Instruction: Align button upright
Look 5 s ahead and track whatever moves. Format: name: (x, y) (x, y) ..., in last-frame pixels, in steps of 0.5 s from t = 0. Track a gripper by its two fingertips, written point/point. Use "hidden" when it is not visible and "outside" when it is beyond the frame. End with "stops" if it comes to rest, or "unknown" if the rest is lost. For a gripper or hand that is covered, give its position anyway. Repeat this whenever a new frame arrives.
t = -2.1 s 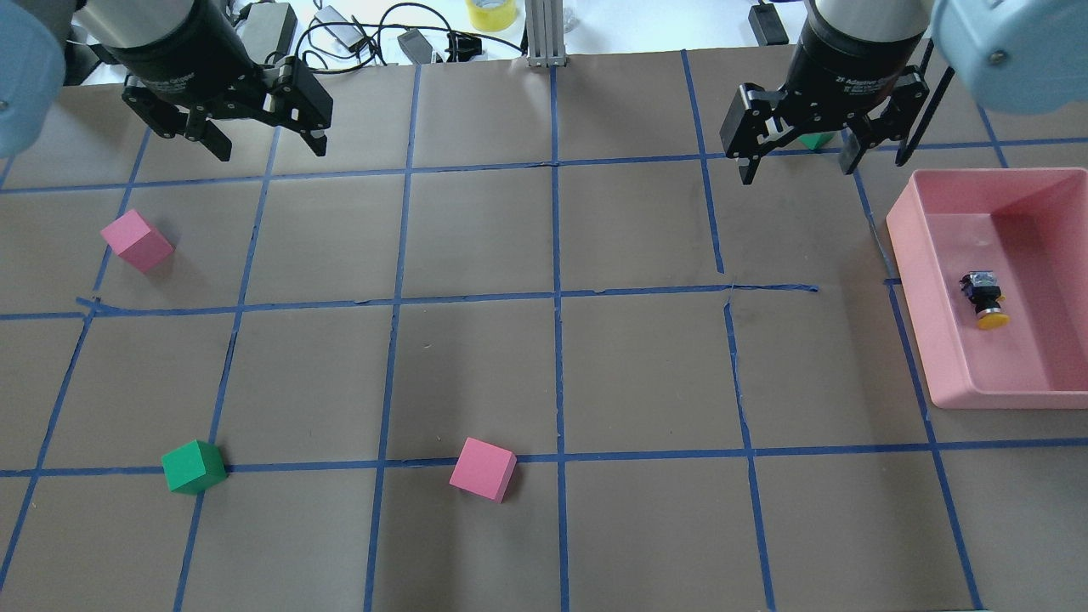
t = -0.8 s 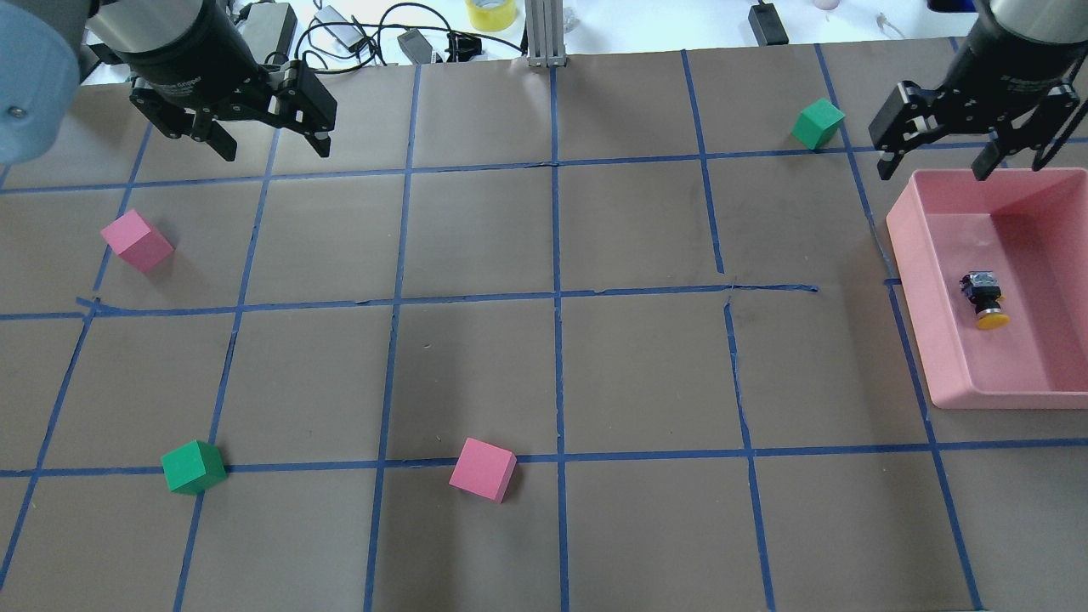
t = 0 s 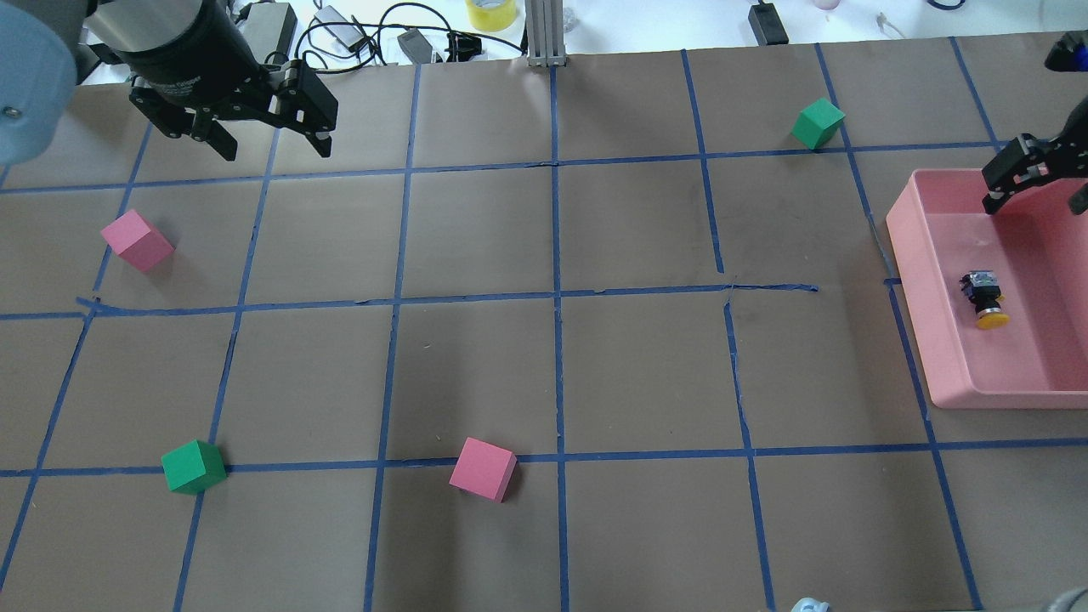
black push button with yellow cap: (984, 299) (984, 299) (984, 299) (984, 299) (984, 299) (984, 299) (984, 299) (984, 300) (982, 300) (981, 301) (952, 244)
robot's right gripper: (993, 210)/(1072, 212) (1022, 244)/outside (1007, 259)/(1076, 264) (988, 261)/(1051, 266) (970, 255)/(1030, 260) (962, 257)/(1023, 262) (959, 270)/(1020, 273) (956, 285)/(1017, 289) (956, 291)/(1014, 294) (965, 300)/(993, 301) (984, 267)/(1013, 268)

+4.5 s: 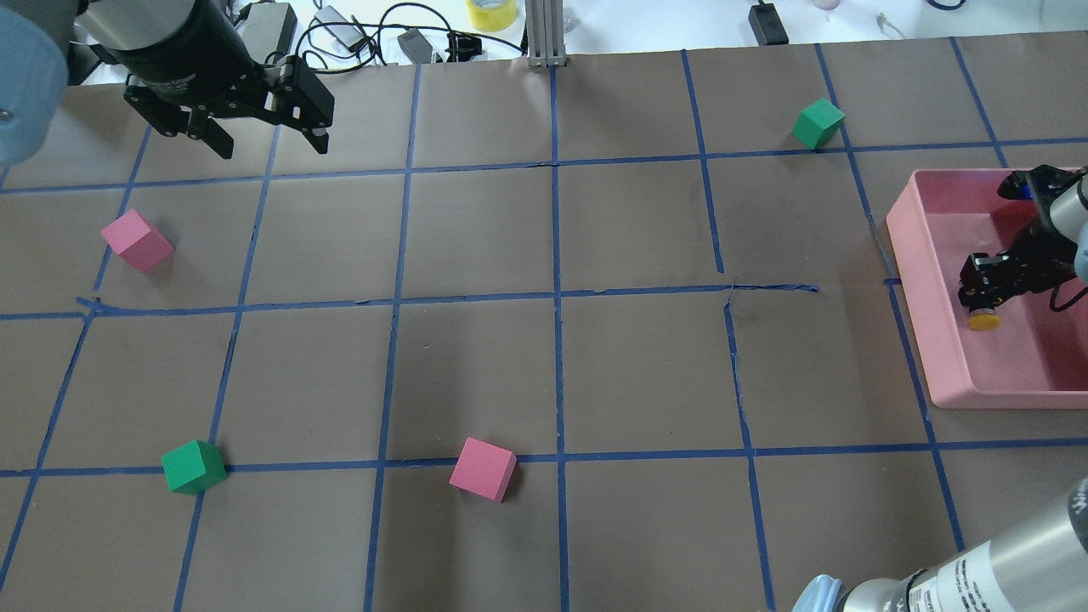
black push button with yellow cap: (981, 301) (951, 242) (922, 184) (810, 168) (645, 210) (571, 241) (554, 265) (544, 283) stops
robot's right gripper: (965, 299)/(993, 301) (986, 265)/(1014, 265) (957, 174)/(988, 171) (790, 159)/(820, 158) (621, 197)/(650, 196) (543, 250)/(569, 246) (535, 272)/(560, 266) (534, 280)/(559, 274) (531, 283)/(556, 277) (520, 283)/(568, 270) (551, 253)/(610, 236)

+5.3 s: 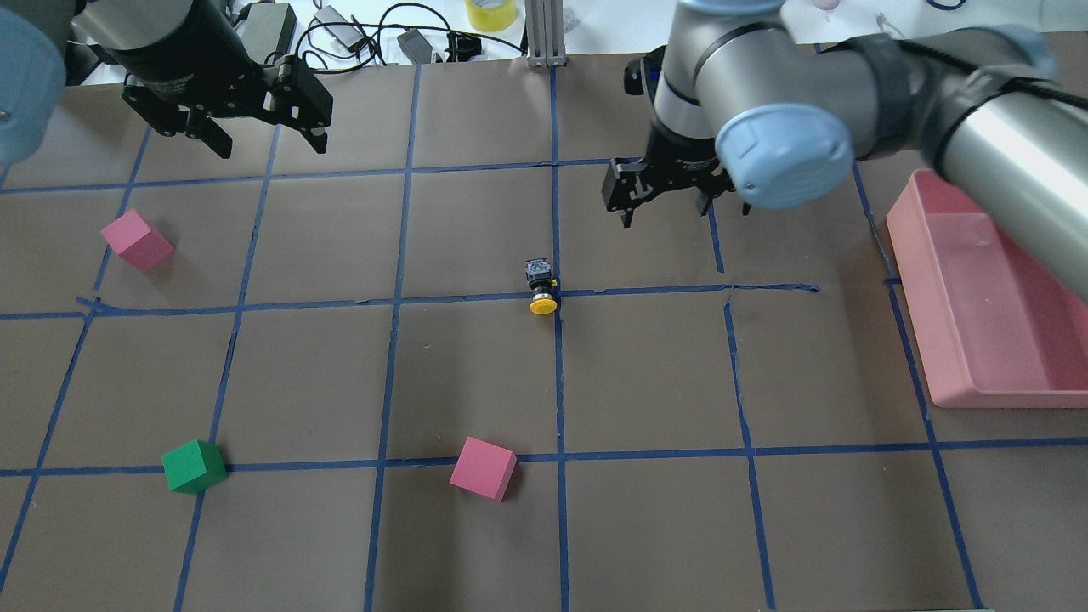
robot's left gripper: (232, 151)/(320, 146) (235, 151)/(322, 146) (219, 134)/(309, 129) (219, 135)/(309, 129) (271, 183)/(353, 176) (362, 233)/(436, 225) (436, 277)/(504, 264) (487, 305)/(548, 292) (512, 313)/(569, 301) (520, 313)/(568, 307) (534, 304)/(560, 302)
robot's right gripper: (625, 221)/(694, 211) (721, 211)/(811, 206) (745, 185)/(843, 183) (742, 177)/(839, 176) (739, 152)/(836, 152) (740, 153)/(836, 154) (737, 162)/(832, 162) (737, 153)/(832, 153) (735, 156)/(829, 156) (730, 166)/(822, 167) (730, 168)/(822, 168)

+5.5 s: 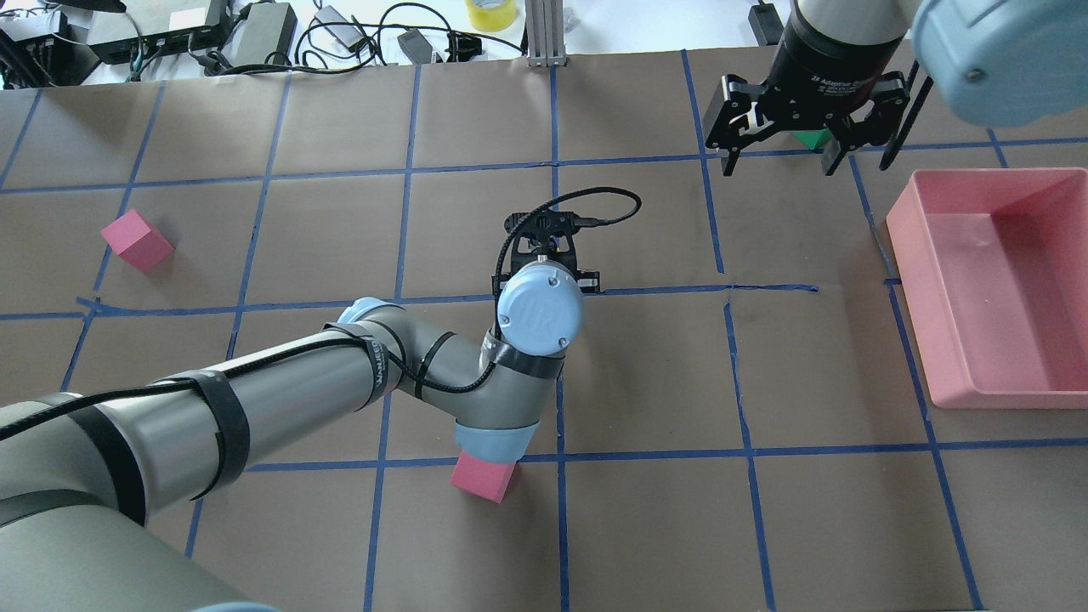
black push button with yellow cap: hidden (498, 229) (506, 242) (525, 258) (546, 267) (550, 269) stops
robot's left gripper: (532, 275)/(558, 274) (489, 243)/(516, 238) (500, 266)/(522, 248) (543, 276)/(558, 252) (553, 276)/(564, 252) (556, 278)/(566, 254) (561, 278)/(570, 254) (554, 273)/(570, 234) (490, 198)/(522, 135) (393, 172)/(454, 104) (306, 180)/(392, 142)

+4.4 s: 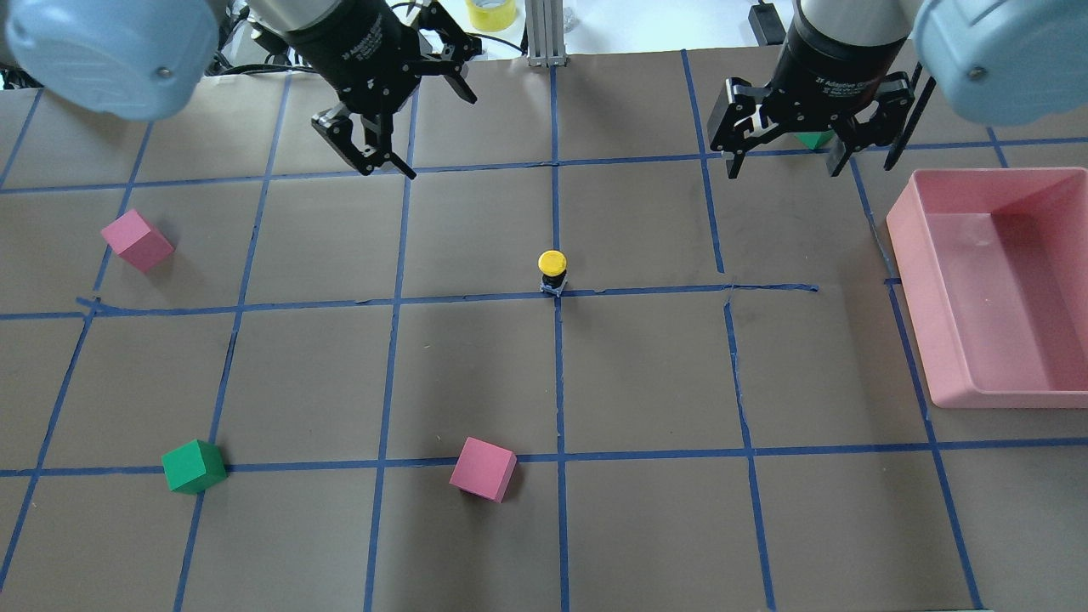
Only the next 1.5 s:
robot's left gripper: (415, 174)/(469, 105) (318, 182)/(399, 134) (278, 160)/(368, 151) (262, 157)/(347, 151)

